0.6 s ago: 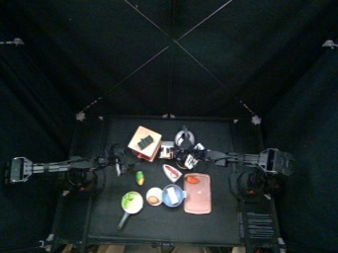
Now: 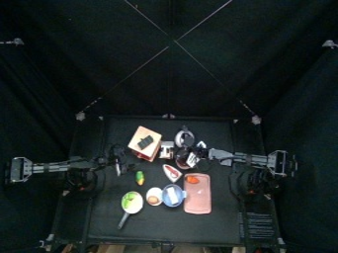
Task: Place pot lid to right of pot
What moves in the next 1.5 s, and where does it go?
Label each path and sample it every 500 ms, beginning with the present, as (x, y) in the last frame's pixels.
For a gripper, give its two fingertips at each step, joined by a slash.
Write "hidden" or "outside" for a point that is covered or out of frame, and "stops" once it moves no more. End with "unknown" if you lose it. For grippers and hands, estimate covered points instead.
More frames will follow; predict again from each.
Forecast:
dark pot lid: (185, 157) (195, 154) (203, 152) (208, 151)
robot's right gripper: (182, 158)/(186, 152) (193, 155)/(197, 149) (200, 150)/(205, 145) (204, 150)/(211, 146)

